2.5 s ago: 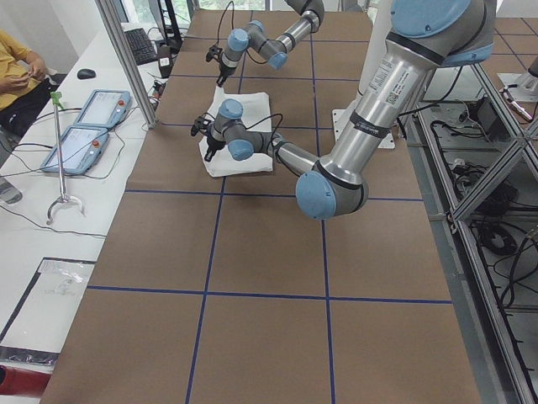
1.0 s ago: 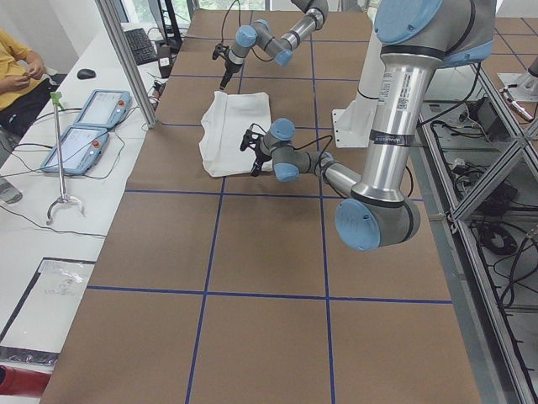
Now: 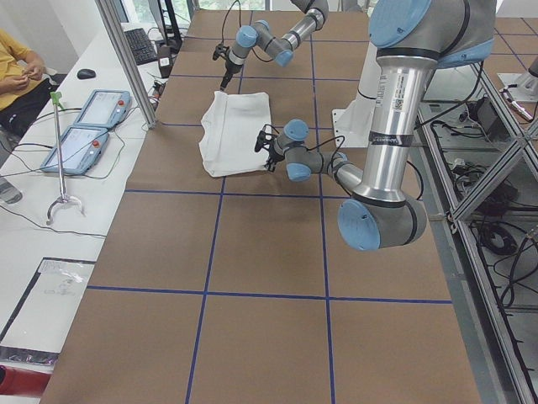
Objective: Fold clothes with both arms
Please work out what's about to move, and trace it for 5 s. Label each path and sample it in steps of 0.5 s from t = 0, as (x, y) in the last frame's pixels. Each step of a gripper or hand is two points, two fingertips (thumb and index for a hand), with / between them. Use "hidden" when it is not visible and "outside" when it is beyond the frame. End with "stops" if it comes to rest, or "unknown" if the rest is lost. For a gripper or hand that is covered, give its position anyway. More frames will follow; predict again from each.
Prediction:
white cloth garment: (237, 135) (233, 142) (229, 150) (221, 154) (214, 157) (214, 157) (214, 157) (214, 157) (219, 153) (227, 145) (235, 138)
robot's left gripper: (266, 168)/(268, 162) (266, 169)/(266, 169) (228, 186)/(228, 186) (177, 190)/(177, 190) (170, 189)/(178, 182) (175, 191)/(189, 177) stops
robot's right gripper: (222, 90)/(228, 79) (223, 92)/(229, 80) (225, 93)/(231, 82) (228, 97)/(233, 86) (229, 103)/(234, 93) (219, 121)/(224, 113) (219, 129)/(222, 123) (220, 130)/(222, 125) (220, 129)/(222, 126) (225, 120)/(225, 120) (249, 110)/(249, 109)

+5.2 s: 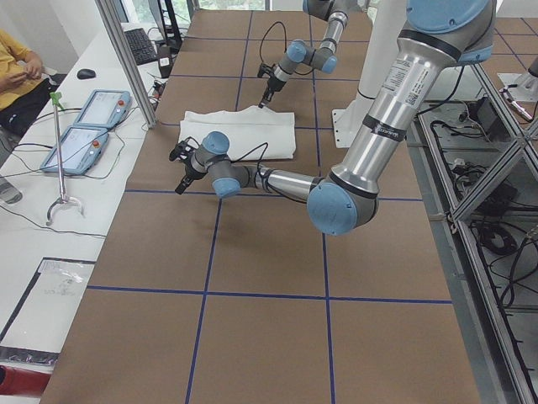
robot's left gripper: (178, 192)/(190, 177) (178, 192)/(191, 177) (179, 190)/(191, 175) (187, 186)/(200, 171) stops
robot's right gripper: (259, 108)/(259, 108) (268, 105)/(268, 105) (267, 105)/(268, 99) (263, 111)/(265, 99) (268, 121)/(268, 107) (272, 123)/(272, 109) (275, 123)/(275, 109) (276, 121)/(276, 106) (281, 112)/(280, 97) (286, 102)/(285, 87) (286, 104)/(284, 90)

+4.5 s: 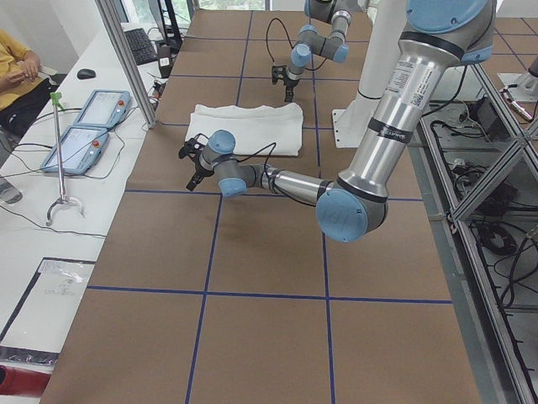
hand on the left: (23, 72)/(25, 77) (23, 72)/(26, 77) (24, 72)/(26, 77) (23, 70)/(26, 75) (22, 68)/(25, 73) (21, 65)/(25, 70) (21, 62)/(24, 67) (21, 59)/(24, 64) (19, 59)/(23, 63) (16, 58)/(21, 63) (14, 58)/(19, 62)
robot's right gripper: (286, 102)/(285, 87) (286, 104)/(284, 90) (283, 115)/(281, 101) (287, 121)/(285, 109) (294, 120)/(292, 112) (298, 120)/(296, 114) (297, 117)/(297, 117) (298, 105)/(298, 105) (300, 101)/(300, 101) (293, 104)/(292, 95) (277, 105)/(275, 91)

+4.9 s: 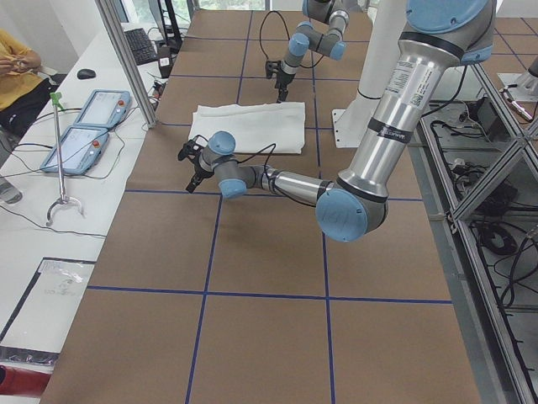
robot's left gripper: (190, 190)/(202, 174) (190, 190)/(202, 174) (190, 190)/(202, 174) (190, 190)/(202, 175) (191, 183)/(203, 167) (220, 165)/(229, 147) (269, 152)/(274, 132) (292, 153)/(294, 133) (293, 153)/(295, 135) (294, 154)/(296, 137) (299, 154)/(301, 139)
robot's right gripper: (278, 103)/(276, 90) (273, 110)/(271, 96) (270, 107)/(268, 93) (257, 90)/(255, 76) (250, 84)/(249, 71) (260, 84)/(261, 74) (283, 89)/(285, 83) (291, 91)/(293, 85) stops

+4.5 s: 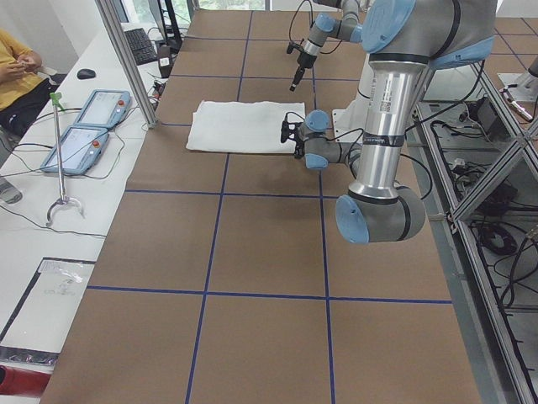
robot's right gripper: (291, 92)/(293, 86) (291, 92)/(293, 86) (291, 92)/(293, 86) (291, 92)/(293, 86) (291, 92)/(293, 86) (291, 92)/(293, 86) (291, 92)/(293, 86) (291, 92)/(293, 86) (291, 93)/(293, 86) (293, 99)/(299, 94) (294, 112)/(302, 108)

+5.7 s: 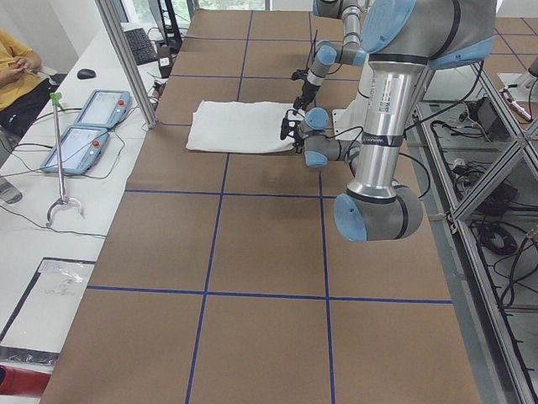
white cloth garment: (248, 128) (248, 128) (248, 128) (248, 128) (249, 127) (253, 126) (256, 124) (268, 124) (271, 125) (268, 128) (266, 130)
robot's left gripper: (294, 145)/(294, 144) (294, 145)/(294, 144) (294, 144)/(294, 143) (294, 144)/(294, 143) (294, 144)/(294, 143) (294, 143)/(295, 142) (302, 121)/(302, 120) (314, 98)/(314, 97) (301, 107)/(302, 106) (278, 121)/(278, 120) (259, 134)/(259, 133)
robot's right gripper: (294, 115)/(302, 111) (291, 115)/(298, 112) (292, 115)/(297, 113) (292, 115)/(298, 112) (292, 115)/(298, 112) (294, 114)/(295, 114) (296, 98)/(296, 98) (310, 73)/(311, 73) (297, 82)/(298, 82) (276, 91)/(276, 91) (263, 98)/(264, 98)

